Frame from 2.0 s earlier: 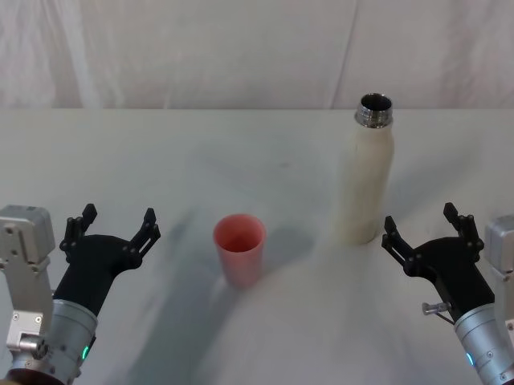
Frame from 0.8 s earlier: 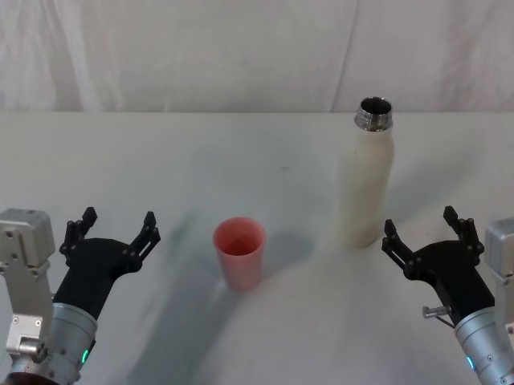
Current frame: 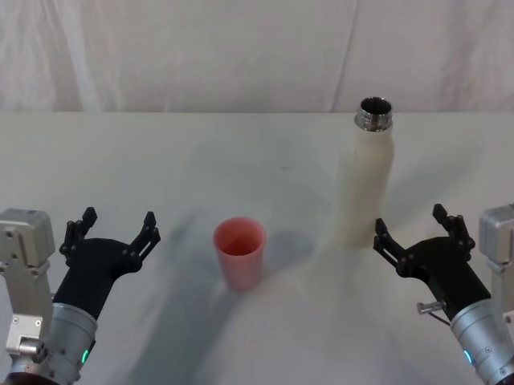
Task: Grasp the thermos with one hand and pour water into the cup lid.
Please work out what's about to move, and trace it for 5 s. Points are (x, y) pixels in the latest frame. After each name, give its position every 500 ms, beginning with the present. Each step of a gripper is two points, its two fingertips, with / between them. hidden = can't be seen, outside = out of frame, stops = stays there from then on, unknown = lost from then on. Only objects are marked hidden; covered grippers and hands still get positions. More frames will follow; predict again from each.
cream thermos bottle: (366, 176) (366, 176) (366, 176) (366, 176) (365, 175) (365, 174) (367, 175) (365, 174) (363, 170) (365, 164) (366, 158)
robot's right gripper: (378, 215)/(432, 202) (352, 209)/(402, 197) (340, 200)/(389, 187) (340, 193)/(388, 181) (340, 188)/(388, 177) (337, 188)/(384, 174) (339, 183)/(386, 169) (335, 177)/(381, 164) (331, 173)/(376, 160) (330, 173)/(374, 160) (334, 162)/(379, 147)

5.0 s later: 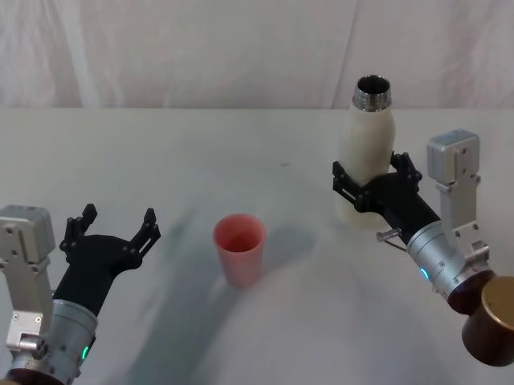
cream thermos bottle: (366, 158) (363, 159) (359, 160) (354, 166) (348, 173) (343, 177) (340, 181) (336, 185) stops
robot's right gripper: (334, 162)/(379, 147) (334, 163)/(382, 135) (328, 175)/(372, 140) (323, 183)/(362, 144) (320, 190)/(354, 150) (320, 195)/(350, 154) (318, 200)/(344, 159) (313, 205)/(333, 164) (312, 207)/(329, 166) (313, 204)/(327, 163) (315, 201)/(327, 160)

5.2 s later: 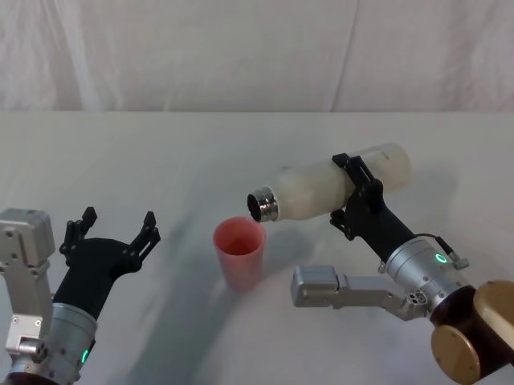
cream thermos bottle: (334, 184) (335, 182) (335, 177) (335, 176) (334, 175) (334, 174) (333, 175) (335, 174) (336, 171) (336, 164) (339, 157)
robot's right gripper: (316, 201)/(327, 161) (317, 200)/(326, 160) (317, 197)/(326, 156) (317, 195)/(326, 155) (317, 195)/(326, 154) (317, 196)/(325, 156) (316, 196)/(324, 156) (316, 191)/(329, 149) (316, 190)/(331, 148) (312, 183)/(337, 139) (312, 179)/(345, 135)

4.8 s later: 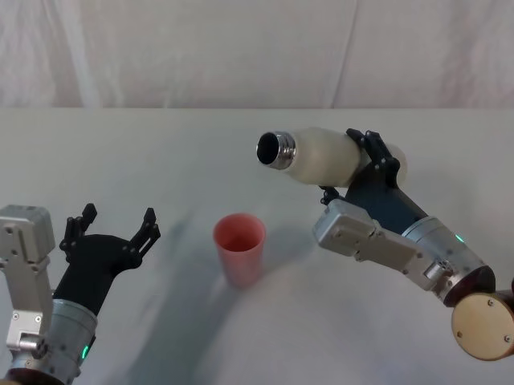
cream thermos bottle: (337, 159) (342, 155) (348, 155) (354, 157) (361, 162) (369, 163) (369, 167) (365, 169) (358, 168) (351, 166) (351, 169)
robot's right gripper: (311, 180)/(342, 136) (315, 176)/(351, 133) (318, 173)/(358, 132) (324, 171)/(367, 135) (330, 172)/(375, 143) (336, 169)/(382, 147) (337, 171)/(382, 154) (336, 173)/(381, 157) (327, 172)/(372, 155) (320, 172)/(363, 155) (321, 174)/(364, 157)

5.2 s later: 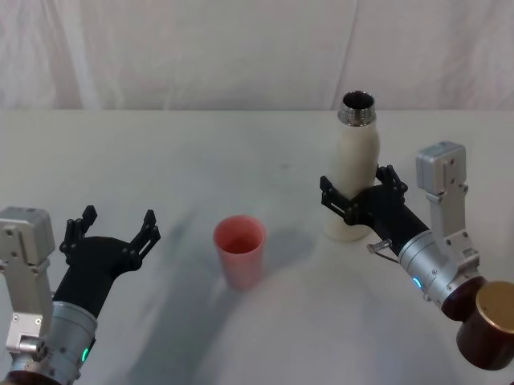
cream thermos bottle: (352, 170) (356, 173) (359, 173) (361, 171) (363, 169) (366, 170) (366, 171) (366, 173) stops
robot's right gripper: (321, 175)/(364, 158) (325, 175)/(368, 160) (329, 174)/(372, 161) (331, 174)/(376, 160) (335, 173)/(381, 159) (336, 173)/(382, 159) (338, 175)/(384, 160) (340, 180)/(386, 165) (341, 188)/(388, 172) (351, 189)/(400, 174) (371, 197)/(422, 182)

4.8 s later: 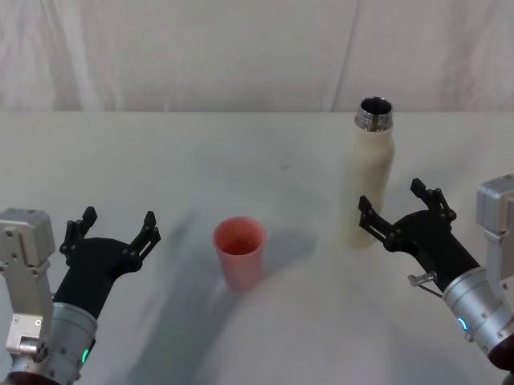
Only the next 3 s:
robot's right gripper: (361, 193)/(410, 178) (391, 203)/(443, 190) (401, 212)/(456, 200) (405, 218)/(460, 207) (402, 221)/(456, 211) stops

